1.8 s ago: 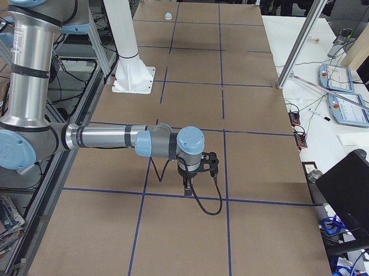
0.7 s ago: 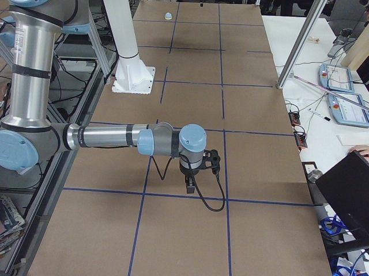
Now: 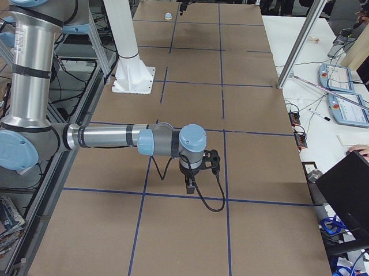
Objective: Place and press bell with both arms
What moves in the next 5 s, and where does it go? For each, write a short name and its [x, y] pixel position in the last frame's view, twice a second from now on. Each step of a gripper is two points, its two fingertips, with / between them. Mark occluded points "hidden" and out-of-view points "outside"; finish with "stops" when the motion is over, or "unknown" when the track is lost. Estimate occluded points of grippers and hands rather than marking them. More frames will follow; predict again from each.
small white and blue bell: [168, 16] [168, 16] [168, 16] [168, 16] [171, 16] [175, 15] [181, 15] [196, 19] [200, 34] [204, 49] [207, 64]
robot's left gripper: [185, 11]/[181, 15] [177, 12]/[173, 16] [173, 13]/[169, 17] [170, 13]/[166, 17] [170, 13]/[166, 17] [170, 15]/[167, 18] [181, 13]/[178, 17] [196, 18]/[194, 21] [203, 30]/[202, 34] [203, 48]/[204, 53] [205, 62]/[207, 68]

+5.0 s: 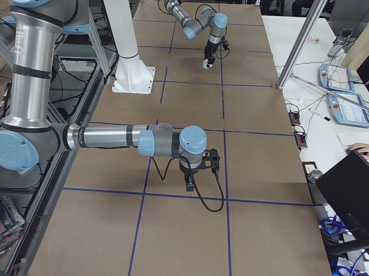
small white and blue bell: [207, 64] [208, 70] [210, 77] [211, 81] [212, 82] [212, 82] hidden hidden hidden hidden [212, 82]
robot's left gripper: [204, 62]/[207, 67] [209, 73]/[212, 79] [208, 77]/[210, 83] [207, 77]/[210, 83] [211, 72]/[215, 80] [210, 52]/[212, 60] [208, 30]/[207, 37] [210, 8]/[207, 15] outside outside outside
robot's right gripper: [187, 167]/[189, 187] [187, 167]/[189, 187] [187, 167]/[189, 187] [187, 167]/[189, 187] [189, 165]/[190, 185] [193, 154]/[196, 173] [201, 133]/[207, 150] [212, 104]/[217, 118] [211, 79]/[214, 92] [210, 66]/[212, 77] [216, 61]/[217, 68]

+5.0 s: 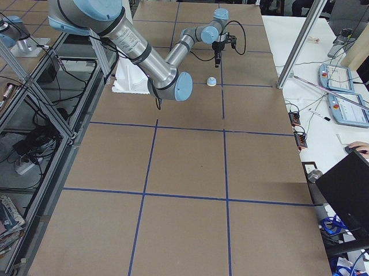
robot's right gripper: [216, 60]/[217, 68] [215, 70]/[215, 70] [214, 75]/[214, 75] [213, 76]/[213, 76] [213, 79]/[213, 79] [212, 78]/[212, 78] [216, 70]/[216, 72] [224, 84]/[227, 93] [224, 119]/[230, 132] [202, 158]/[206, 177] [189, 170]/[191, 189]

